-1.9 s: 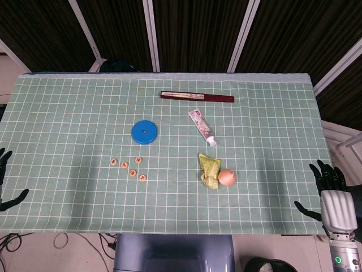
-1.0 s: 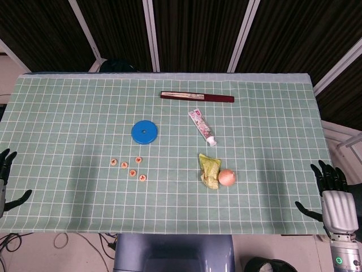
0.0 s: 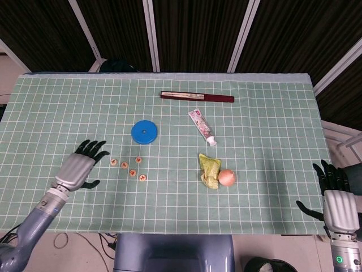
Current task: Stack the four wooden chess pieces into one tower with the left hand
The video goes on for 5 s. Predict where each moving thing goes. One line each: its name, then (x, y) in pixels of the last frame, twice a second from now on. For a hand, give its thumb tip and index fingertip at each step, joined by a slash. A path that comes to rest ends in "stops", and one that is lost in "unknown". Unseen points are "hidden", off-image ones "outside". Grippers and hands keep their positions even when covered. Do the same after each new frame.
round wooden chess piece: (143, 178) (143, 178) (143, 178) (143, 178) (143, 178) (144, 178) (141, 175) (135, 173) stops
left robot hand: (100, 181)/(109, 153) (133, 181)/(142, 163) (140, 184)/(148, 168) (140, 183)/(147, 170) (140, 183)/(147, 172) (142, 183)/(147, 173) (139, 180)/(145, 170) (133, 177)/(139, 167) stops

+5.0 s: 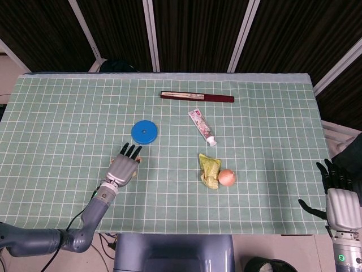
left robot hand: (131, 177)/(136, 167) (131, 177)/(137, 167) (130, 178)/(137, 166) (129, 178)/(137, 165) (130, 173)/(138, 159) (135, 164)/(141, 150) (139, 163)/(145, 149) (137, 164)/(144, 152) (138, 164)/(144, 154) (136, 164)/(142, 154) (134, 163)/(140, 154)

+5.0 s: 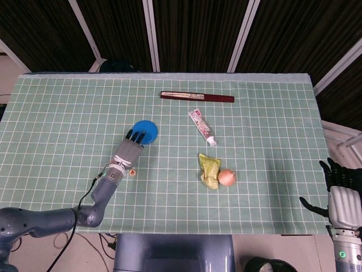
left robot hand: (134, 163)/(140, 154) (134, 162)/(141, 153) (129, 166)/(136, 155) (130, 171)/(137, 161) (130, 174)/(138, 164) (130, 176)/(138, 165) (130, 176)/(139, 165) (130, 177)/(140, 165) (129, 176)/(140, 164) (125, 173)/(135, 159) (121, 169)/(129, 155)

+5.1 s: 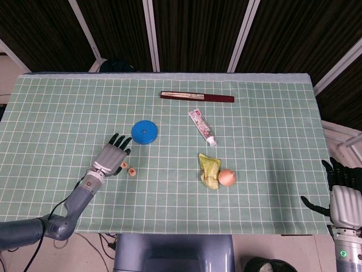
round wooden chess piece: (124, 165) (124, 165) (124, 165) (123, 165) (122, 165) (125, 165) (130, 167) (132, 170) stops
left robot hand: (121, 168)/(128, 154) (124, 170)/(130, 159) (123, 169)/(128, 160) (122, 169)/(127, 160) (121, 169)/(126, 160) (123, 169)/(129, 160) (129, 171)/(135, 162) (129, 175)/(136, 165) (129, 175)/(136, 165) (129, 175)/(138, 164) (125, 173)/(134, 160)

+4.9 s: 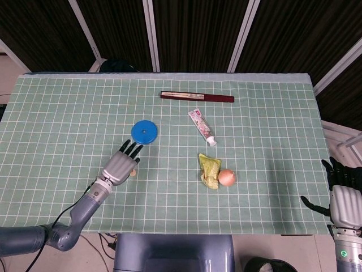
round wooden chess piece: hidden (114, 162) (114, 162) (114, 163) (113, 163) (114, 163) (114, 164) (115, 163) (121, 161) (126, 165) (130, 168)
left robot hand: (128, 175)/(138, 162) (113, 167)/(119, 154) (109, 166)/(115, 154) (111, 167)/(116, 157) (111, 167)/(115, 158) (111, 167)/(117, 158) (112, 168)/(117, 159) (112, 167)/(118, 158) (119, 165)/(124, 156) (124, 169)/(130, 159) (127, 172)/(134, 162)

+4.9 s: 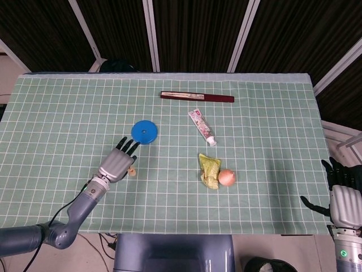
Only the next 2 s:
left robot hand: (127, 172)/(134, 162) (128, 173)/(135, 163) (128, 174)/(136, 163) (126, 172)/(134, 159) (96, 167)/(101, 142)

